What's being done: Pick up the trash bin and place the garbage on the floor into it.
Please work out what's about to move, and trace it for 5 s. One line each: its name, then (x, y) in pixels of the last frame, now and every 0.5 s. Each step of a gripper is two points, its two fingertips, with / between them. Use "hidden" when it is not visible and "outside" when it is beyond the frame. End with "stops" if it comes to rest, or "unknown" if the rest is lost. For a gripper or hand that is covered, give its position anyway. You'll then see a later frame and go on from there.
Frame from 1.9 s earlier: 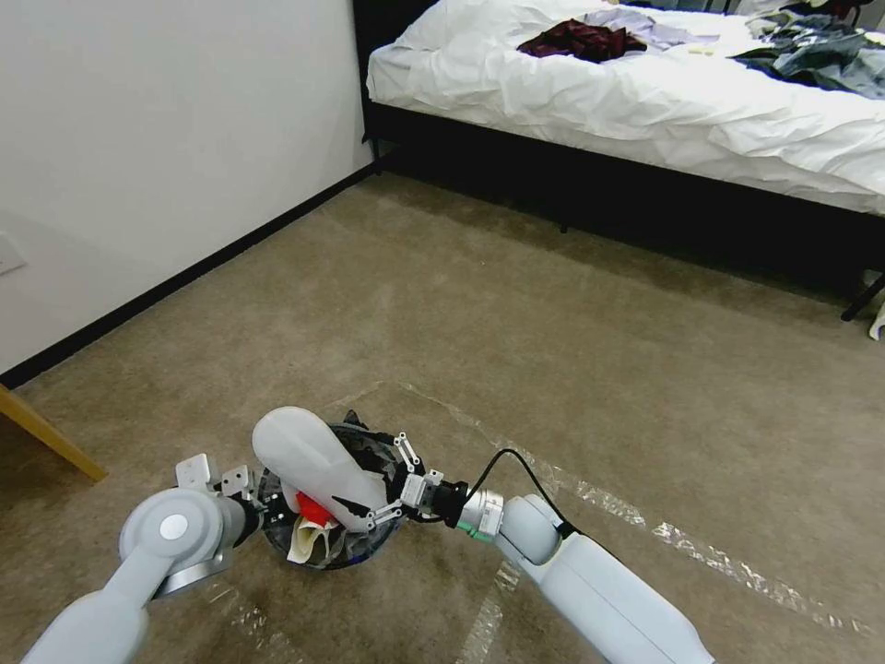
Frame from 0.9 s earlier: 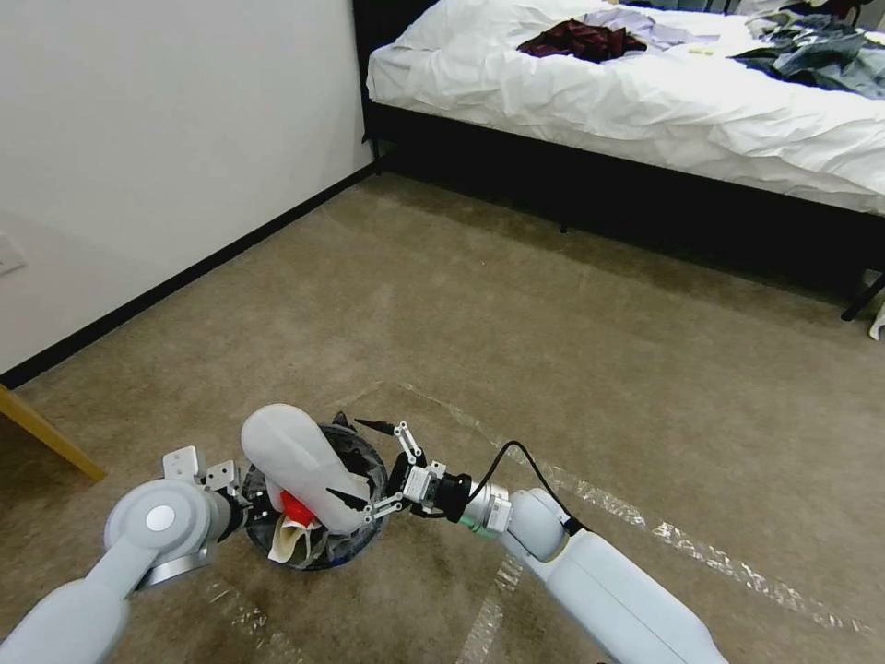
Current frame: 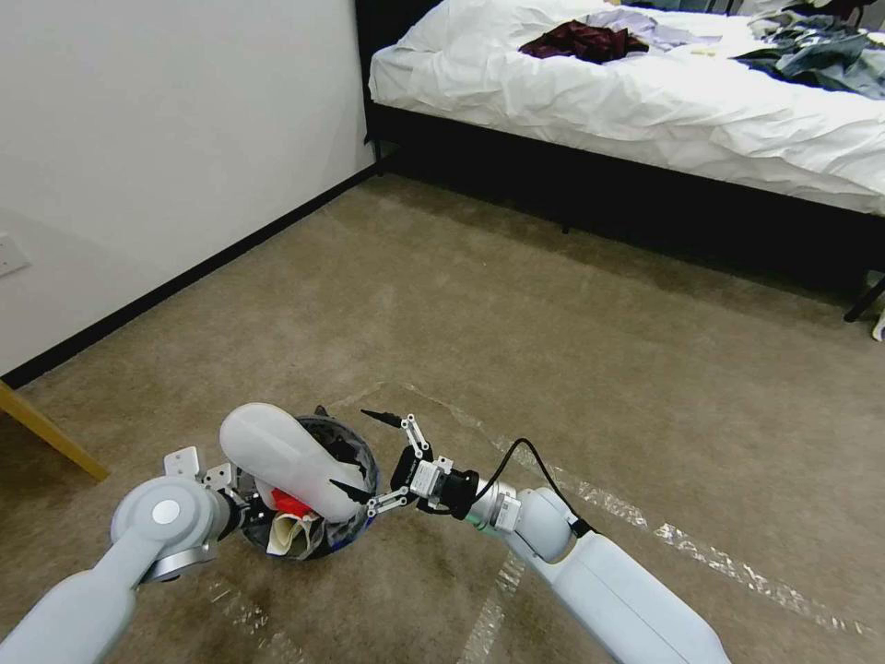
red trash bin with plastic liner: (307, 487) (308, 485) (310, 482) (315, 480) (319, 478) (312, 462) (303, 453) stops
white slipper: (292, 459) (292, 457) (294, 455) (299, 453) (305, 449) (297, 431) (279, 421) (270, 420) stops
robot's left gripper: (259, 515)/(259, 515) (259, 512)/(259, 512) (259, 509)/(260, 509) (264, 504)/(264, 504) (268, 498)/(268, 498) (263, 498)/(275, 494) (248, 503)/(289, 490) (248, 504)/(292, 489) (250, 501)/(294, 486) (237, 504)/(294, 485) (232, 508)/(291, 489)
robot's right gripper: (369, 412)/(337, 481) (375, 416)/(343, 483) (385, 417)/(353, 483) (389, 418)/(357, 483) (399, 419)/(366, 483) (400, 422)/(368, 486) (400, 423)/(369, 486) (400, 426)/(369, 490) stops

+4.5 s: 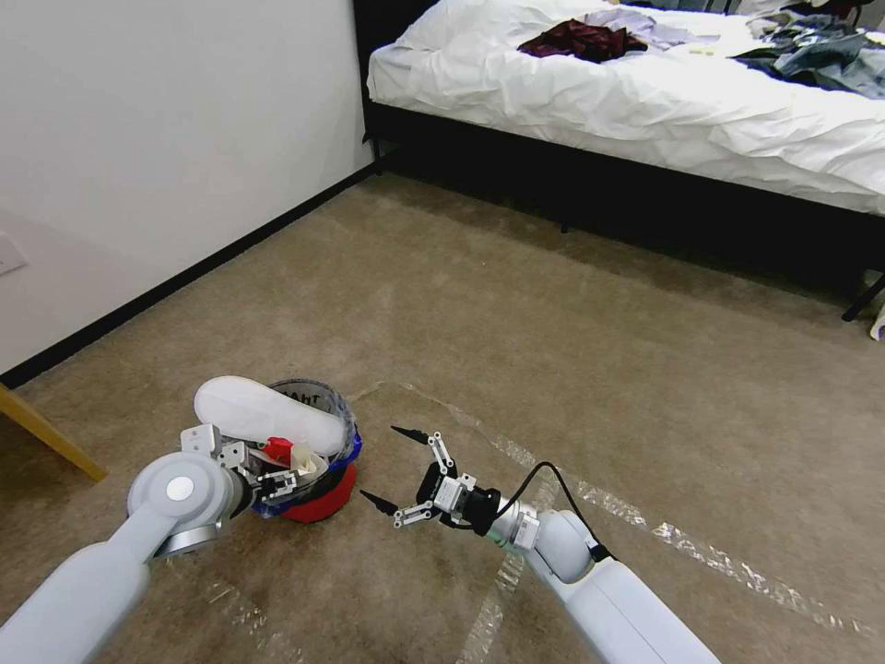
robot's left gripper: (237, 504)/(294, 485) (232, 508)/(291, 489) (233, 505)/(291, 486) (225, 504)/(285, 486) (223, 505)/(284, 488) (219, 507)/(281, 492) (213, 504)/(276, 489) (213, 510)/(277, 496) (208, 523)/(275, 510) (211, 507)/(279, 497) (206, 441)/(275, 439)
robot's right gripper: (397, 428)/(366, 492) (394, 428)/(363, 491) (395, 428)/(364, 491) (389, 429)/(358, 493) (389, 429)/(358, 492) (390, 427)/(358, 491) (391, 427)/(360, 490) (394, 424)/(362, 487) (400, 426)/(368, 489) (438, 418)/(402, 478) (504, 391)/(457, 444)

